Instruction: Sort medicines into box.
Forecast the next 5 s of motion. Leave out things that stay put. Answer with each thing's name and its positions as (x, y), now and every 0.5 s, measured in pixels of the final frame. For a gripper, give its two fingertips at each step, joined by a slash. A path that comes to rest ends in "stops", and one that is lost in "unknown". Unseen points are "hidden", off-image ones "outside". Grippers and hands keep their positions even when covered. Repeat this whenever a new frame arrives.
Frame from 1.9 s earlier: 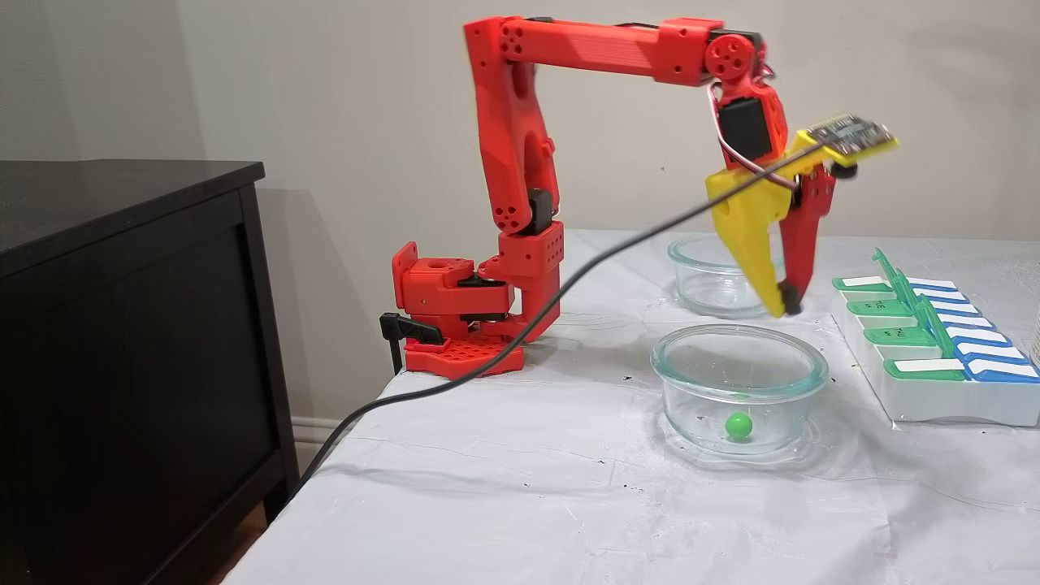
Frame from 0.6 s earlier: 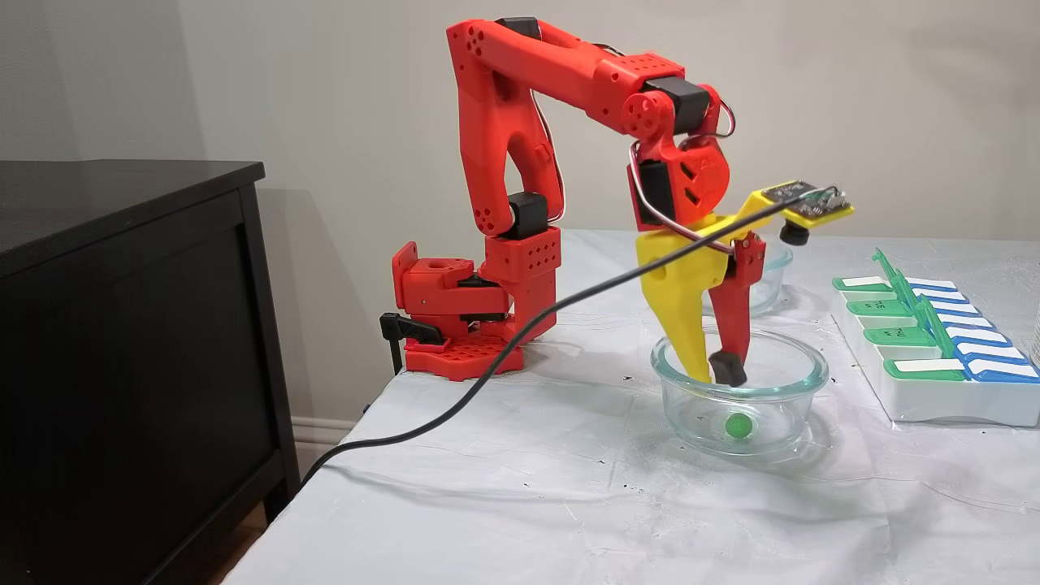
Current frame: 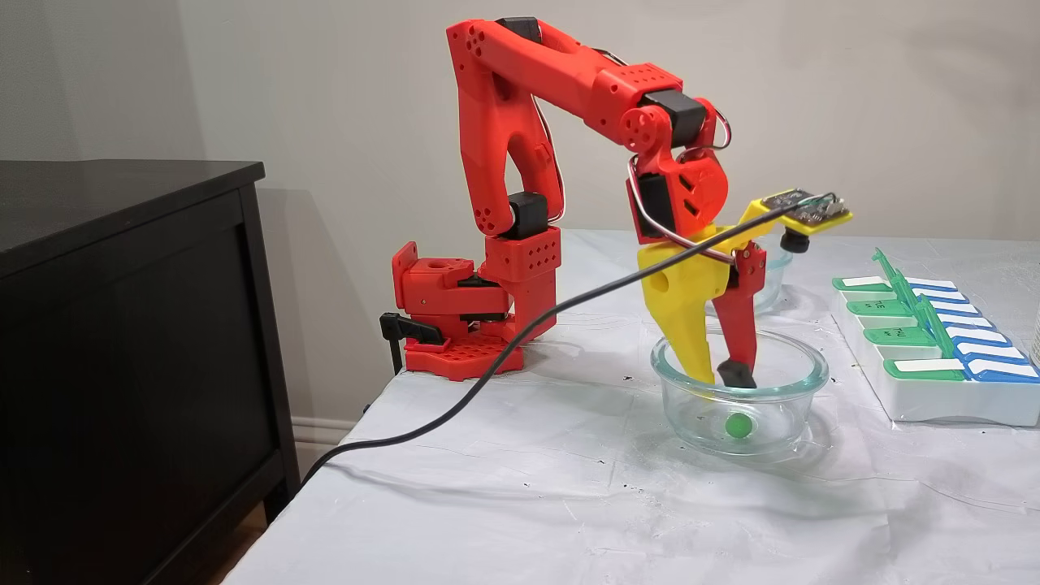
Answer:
green ball: (739, 426) (739, 426) (739, 426) (739, 426) (740, 425) (743, 424) (745, 400) (790, 331) (879, 300) (911, 329) hidden
gripper: (712, 401)/(744, 392) (715, 421)/(741, 413) (724, 425)/(750, 415) (733, 428)/(759, 418) (735, 433)/(762, 421) (732, 438)/(760, 426) (734, 416)/(761, 405) (779, 348)/(806, 334) (871, 317)/(900, 299) (901, 345)/(932, 329) (890, 351)/(934, 329)

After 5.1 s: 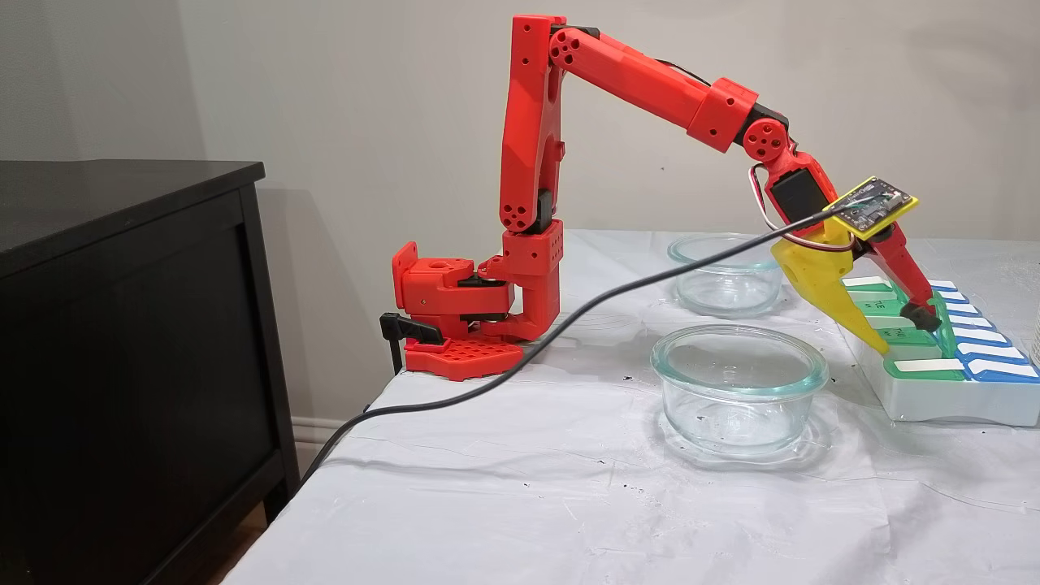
green pillbox lid: (887, 271) (887, 271) (887, 271) (887, 271) (887, 271) (887, 271) (872, 286) stops
gripper: (887, 353)/(934, 328) (880, 308)/(918, 291) (873, 214)/(884, 204) (887, 236)/(898, 226) (892, 239)/(904, 230) (894, 247)/(905, 239) (870, 282)/(883, 277) (862, 296)/(875, 290) (857, 300)/(870, 293) (876, 281)/(890, 274) (911, 258)/(926, 250)

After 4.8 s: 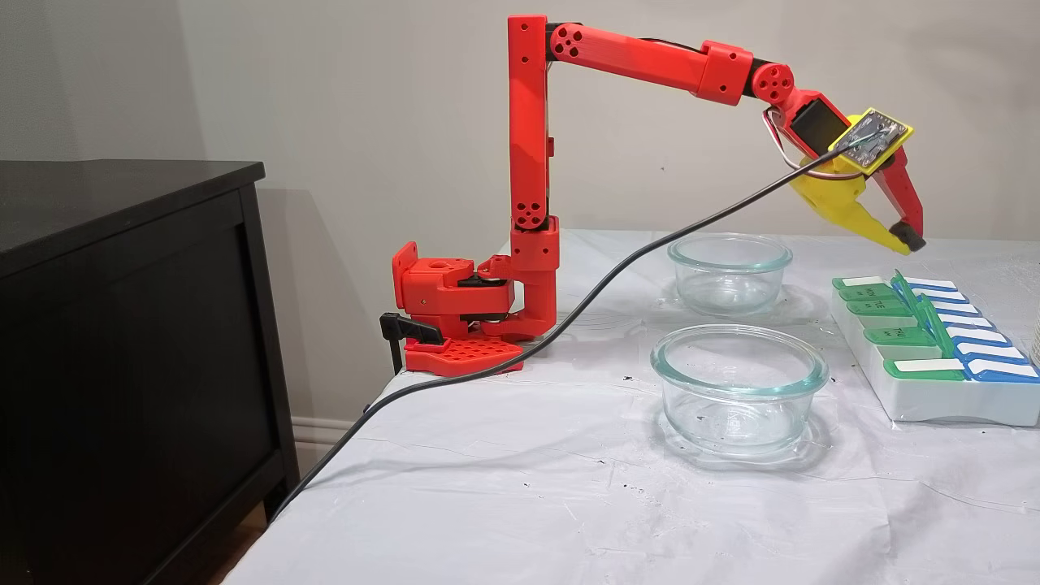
green pillbox lid: (908, 296) (908, 296) (907, 297) (898, 306) (889, 315) stops
gripper: (907, 253)/(921, 245) (916, 265)/(933, 257) (907, 276)/(921, 268) (896, 292)/(910, 285) (886, 307)/(899, 302) (888, 312)/(901, 305) (882, 311)/(895, 304) (883, 320)/(896, 312) (879, 327)/(892, 318) (888, 312)/(901, 303) (925, 284)/(938, 273)

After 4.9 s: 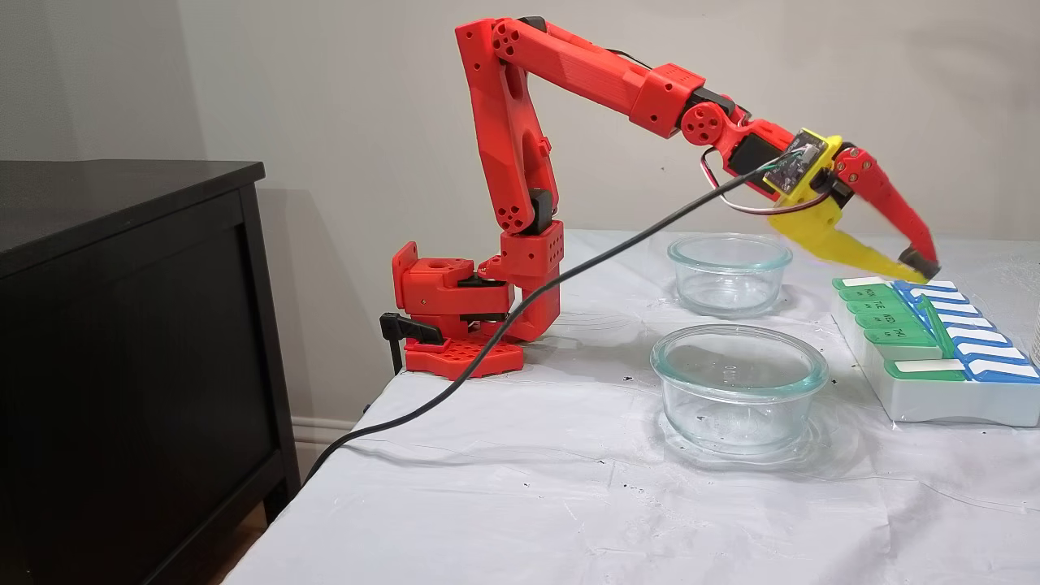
green pillbox lid: (936, 327) (938, 327) (941, 327) (940, 328) (936, 329) (927, 334) (915, 342) stops
gripper: (923, 283)/(936, 271) (935, 288)/(948, 278) (947, 294)/(960, 284) (949, 298)/(962, 288) (945, 304)/(958, 296) (927, 316)/(941, 309) (899, 332)/(913, 325) (884, 341)/(899, 334) (878, 341)/(893, 332) (882, 335)/(897, 325) (898, 302)/(913, 293)

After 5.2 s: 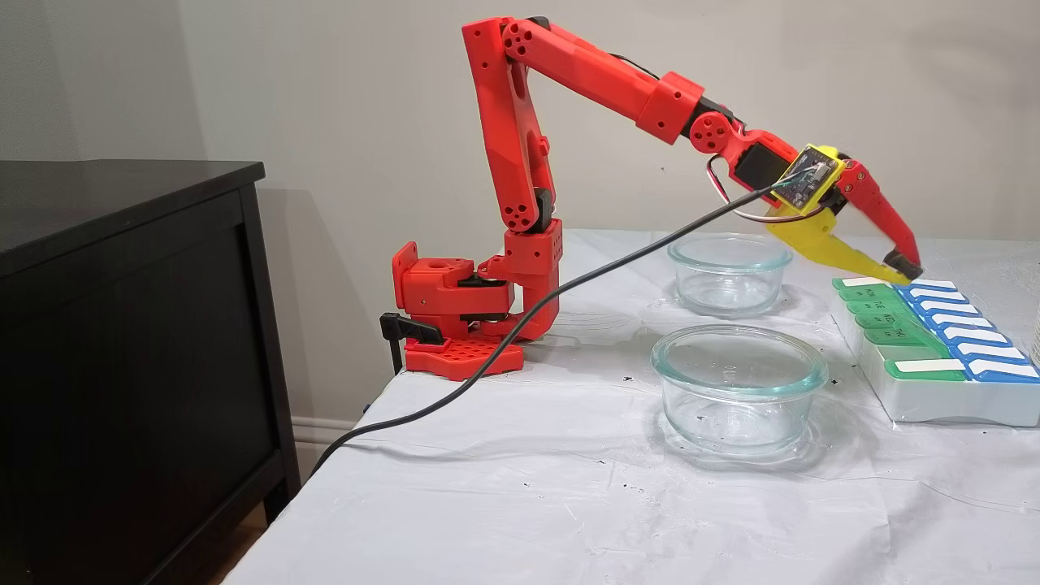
gripper: (907, 283)/(920, 273) (923, 330)/(936, 320) (900, 342)/(914, 333) (890, 347)/(905, 339) (898, 346)/(913, 338) (903, 347)/(916, 339) (819, 372)/(844, 362) (778, 342)/(801, 331) (753, 296)/(772, 286) (722, 270)/(737, 260) (669, 317)/(684, 311)

